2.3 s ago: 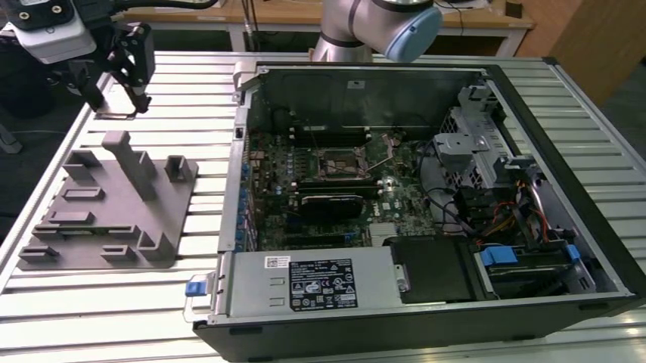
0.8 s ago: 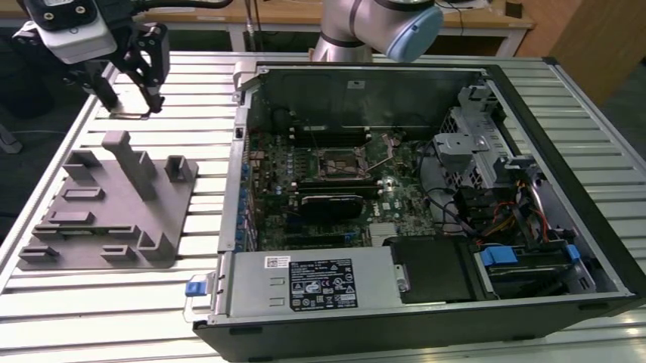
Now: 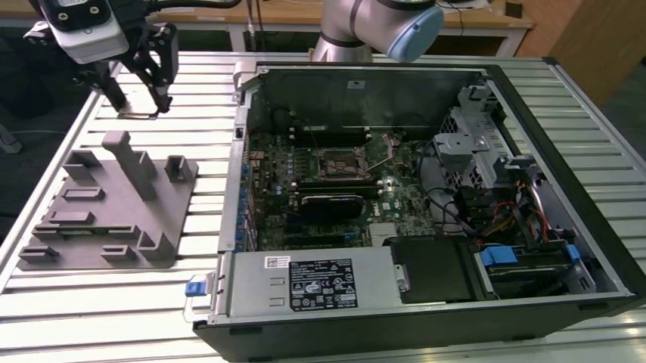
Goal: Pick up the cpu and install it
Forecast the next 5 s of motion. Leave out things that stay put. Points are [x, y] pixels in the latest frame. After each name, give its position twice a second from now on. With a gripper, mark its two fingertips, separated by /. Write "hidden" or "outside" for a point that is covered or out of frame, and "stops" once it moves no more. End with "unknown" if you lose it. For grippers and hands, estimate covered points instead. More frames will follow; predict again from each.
silver square CPU: [140, 103] [146, 103] [151, 103] [156, 103] [161, 103] [168, 103] [174, 103] [181, 103] [187, 103] [194, 103] [200, 103]
gripper: [163, 107]/[127, 107] [169, 107]/[132, 107] [174, 107]/[138, 107] [179, 107]/[143, 107] [185, 107]/[148, 107] [190, 107]/[154, 107] [197, 107]/[161, 107] [203, 107]/[167, 107] [209, 107]/[173, 107] [215, 107]/[179, 107] [222, 107]/[186, 107]

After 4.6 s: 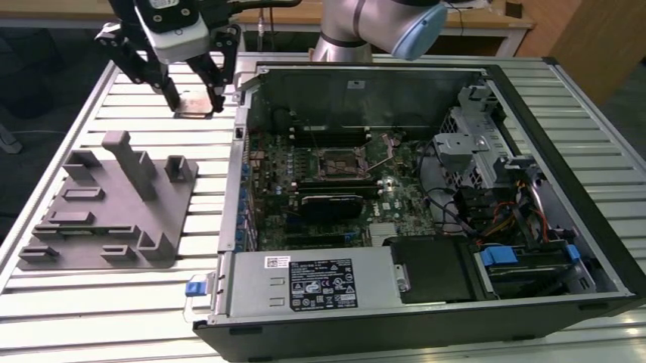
silver square CPU: [195, 103] [201, 103] [207, 103] [214, 103] [220, 103] [226, 103] [232, 103] [240, 103] [249, 103] [257, 103] [266, 103]
gripper: [217, 107]/[181, 107] [223, 107]/[187, 107] [229, 107]/[193, 107] [235, 107]/[199, 107] [241, 107]/[205, 107] [247, 107]/[211, 107] [253, 107]/[218, 107] [260, 107]/[225, 107] [268, 107]/[232, 107] [277, 107]/[241, 107] [286, 107]/[251, 107]

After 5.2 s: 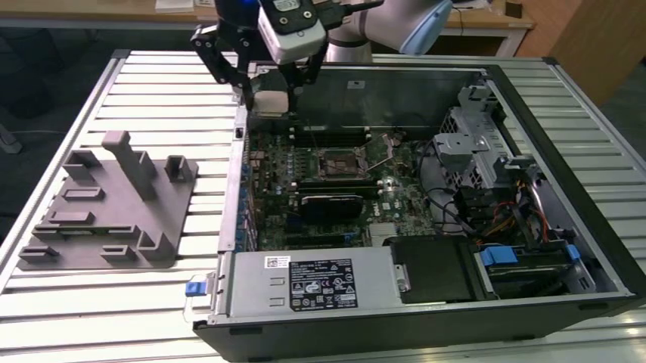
silver square CPU: [271, 103] [280, 103] [285, 103] [287, 103] [289, 104] [292, 106] [295, 109] [298, 112] [300, 114] [302, 117] [304, 119]
gripper: [290, 107]/[255, 107] [298, 107]/[263, 107] [304, 107]/[269, 107] [305, 107]/[270, 107] [307, 108]/[272, 108] [311, 110]/[276, 110] [313, 113]/[278, 112] [315, 115]/[281, 115] [318, 118]/[284, 117] [320, 120]/[286, 120] [322, 122]/[289, 122]

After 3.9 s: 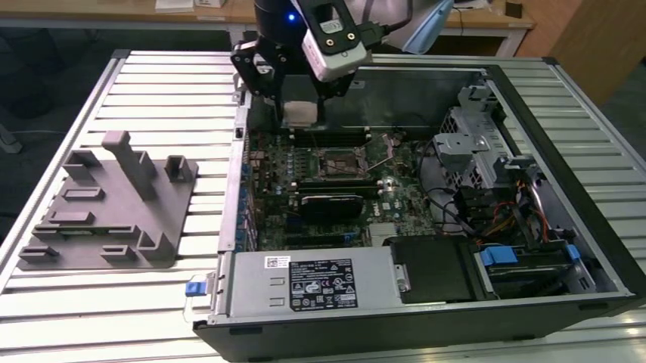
silver square CPU: [300, 114] [302, 116] [304, 119] [306, 121] [308, 123] [310, 125] [312, 127] [314, 130] [317, 132] [319, 134] [321, 136]
gripper: [317, 117]/[283, 117] [319, 119]/[285, 119] [321, 122]/[288, 121] [323, 124]/[290, 124] [325, 127]/[292, 126] [327, 129]/[294, 128] [328, 131]/[296, 131] [330, 133]/[298, 133] [332, 136]/[300, 135] [334, 137]/[303, 137] [337, 139]/[305, 139]

